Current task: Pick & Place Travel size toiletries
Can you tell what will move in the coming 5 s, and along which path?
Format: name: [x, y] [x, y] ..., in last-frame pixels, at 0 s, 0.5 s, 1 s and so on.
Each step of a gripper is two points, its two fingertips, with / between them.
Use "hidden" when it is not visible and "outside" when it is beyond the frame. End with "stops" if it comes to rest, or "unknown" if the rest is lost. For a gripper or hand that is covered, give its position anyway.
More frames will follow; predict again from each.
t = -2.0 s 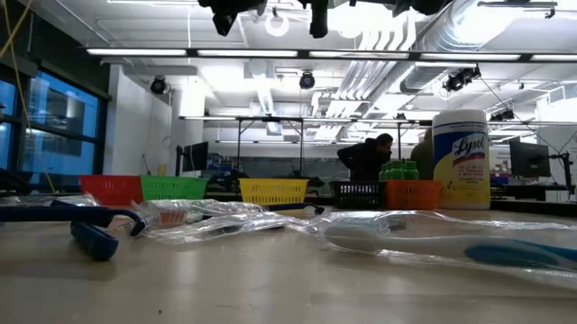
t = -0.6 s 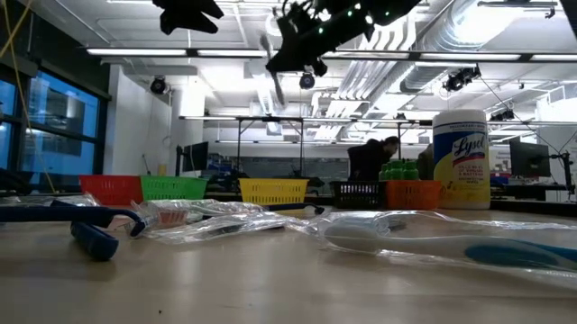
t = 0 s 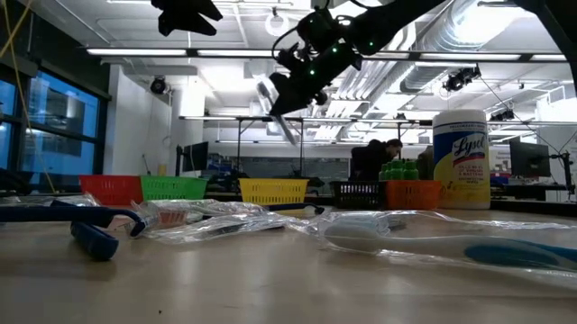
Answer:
wrapped white toothbrush: [277, 110] [278, 140] [285, 156] [279, 170] [270, 185] stops
robot's left gripper: [217, 22]/[222, 7] [217, 22]/[222, 7] [215, 25]/[219, 11] [215, 25]/[219, 11] [214, 23]/[219, 8] [169, 57]/[178, 44] [109, 96]/[126, 85] [50, 129]/[76, 121] outside/[22, 158] outside/[16, 188] outside
robot's right gripper: [272, 113]/[273, 113] [273, 139]/[274, 139] [280, 152]/[281, 153] [280, 155]/[285, 155] [292, 142]/[298, 143] [331, 105]/[338, 110] [337, 86]/[345, 92] [348, 70]/[354, 76] stops

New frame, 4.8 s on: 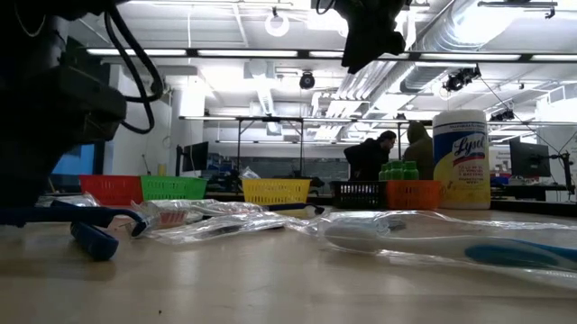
wrapped dark purple toothbrush: [38, 203] [29, 206] [41, 207] [63, 156] [129, 63] [184, 8] [209, 9] [215, 7] [226, 3] [260, 34] [285, 74]
blue disposable razor: [88, 234] [71, 238] stops
robot's left gripper: outside/[7, 205] outside outside [23, 143]/[24, 142] [160, 25]/[160, 24] outside outside outside outside outside outside
robot's right gripper: [345, 68]/[351, 74] [345, 68]/[351, 73] [345, 68]/[351, 73] [339, 58]/[343, 66] [298, 5]/[301, 18] outside outside outside outside [249, 20]/[249, 20] [273, 63]/[273, 63]

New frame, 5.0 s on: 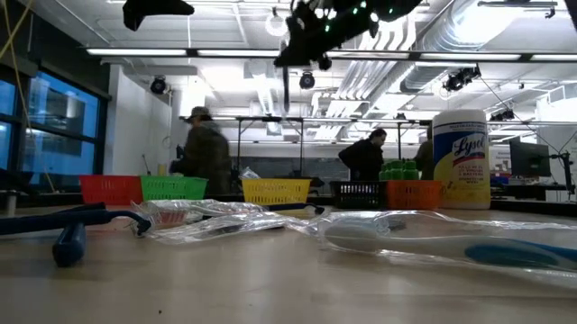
wrapped dark purple toothbrush: [285, 74] [280, 127] [282, 146] [283, 154] [283, 162] [269, 179] stops
robot's left gripper: outside outside [194, 2]/outside [194, 4]/outside [194, 4]/outside [194, 4]/outside [180, 37]/[190, 16] [180, 113]/[197, 97] [180, 150]/[201, 132] [183, 161]/[206, 146] [200, 172]/[224, 163]
robot's right gripper: [273, 63]/[273, 63] [264, 112]/[264, 112] [268, 138]/[268, 138] [265, 146]/[265, 146] [274, 153]/[274, 153] [278, 153]/[282, 153] [301, 104]/[306, 107] [318, 36]/[324, 41] [334, 25]/[340, 29] stops

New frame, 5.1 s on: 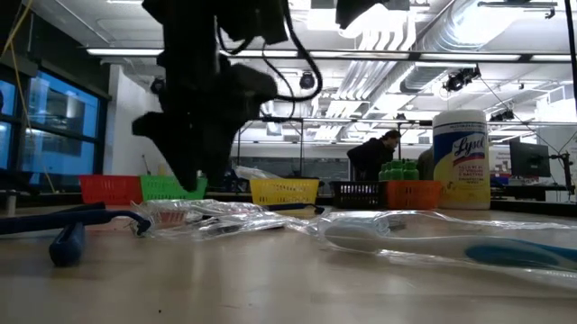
wrapped pink toothbrush: [198, 212] [197, 212] [192, 211] [190, 190] [223, 103] [247, 50] [251, 41] [266, 22] [270, 19] [270, 19] [274, 61]
robot's left gripper: [192, 175]/[216, 169] [166, 199]/[190, 198] [169, 201]/[180, 201] [157, 189]/[162, 188] [203, 102]/[207, 100] [239, 45]/[241, 41] [239, 43]/[241, 40] [258, 27]/[260, 22] [264, 21]/[267, 16] [263, 22]/[266, 16] [220, 32]/[228, 22]
robot's right gripper: [339, 26]/[344, 29] [340, 27]/[344, 30] [341, 26]/[344, 29] outside/[364, 1] [360, 10]/[363, 16] [307, 28]/[310, 39] [288, 17]/[291, 38] outside/[276, 18] outside/[275, 8] [274, 0]/[274, 2] [281, 31]/[281, 31]

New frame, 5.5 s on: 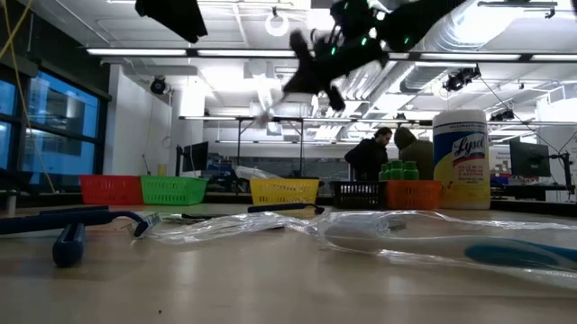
wrapped pink toothbrush: [278, 103] [281, 132] [283, 155] [281, 156] [283, 156] [288, 162] [294, 174] [299, 183] stops
robot's left gripper: [198, 31]/[207, 23] [191, 35]/[200, 28] [189, 36]/[198, 30] [189, 37]/[198, 30] [189, 37]/[198, 30] [189, 37]/[198, 30] [189, 37]/[198, 30] [187, 36]/[197, 29] [178, 41]/[188, 33] [171, 32]/[177, 23] [150, 32]/[153, 20]
robot's right gripper: [283, 88]/[284, 88] [282, 135]/[283, 136] [286, 141]/[287, 142] [282, 137]/[290, 147] [289, 139]/[297, 147] [298, 137]/[303, 142] [307, 137]/[310, 140] [304, 120]/[304, 120] [334, 80]/[334, 80] [371, 63]/[371, 63] [383, 26]/[391, 47]

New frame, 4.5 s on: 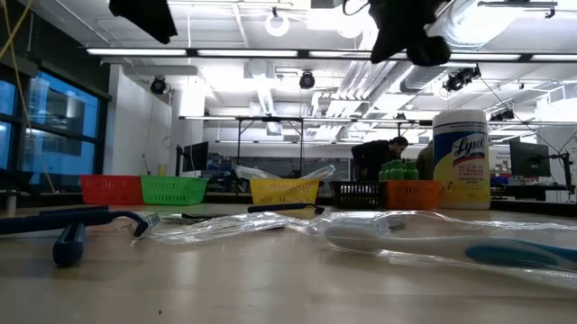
wrapped blue and white toothbrush: [458, 246] [458, 246] [458, 246] [458, 246] [458, 247] [459, 249] [460, 251] [461, 251] [446, 248] [440, 245] [446, 228]
robot's left gripper: [171, 32]/[177, 23] [150, 32]/[153, 20] [142, 37]/[143, 25] [139, 38]/[139, 25] stops
robot's right gripper: [371, 63]/[371, 63] [383, 26]/[391, 47] [456, 63]/[441, 98] [457, 166]/[439, 184] [503, 215]/[468, 225] [499, 229]/[463, 233] [532, 203]/[474, 231] [513, 216]/[447, 225] [513, 271]/[441, 246] [493, 287]/[451, 268] [504, 275]/[498, 274]

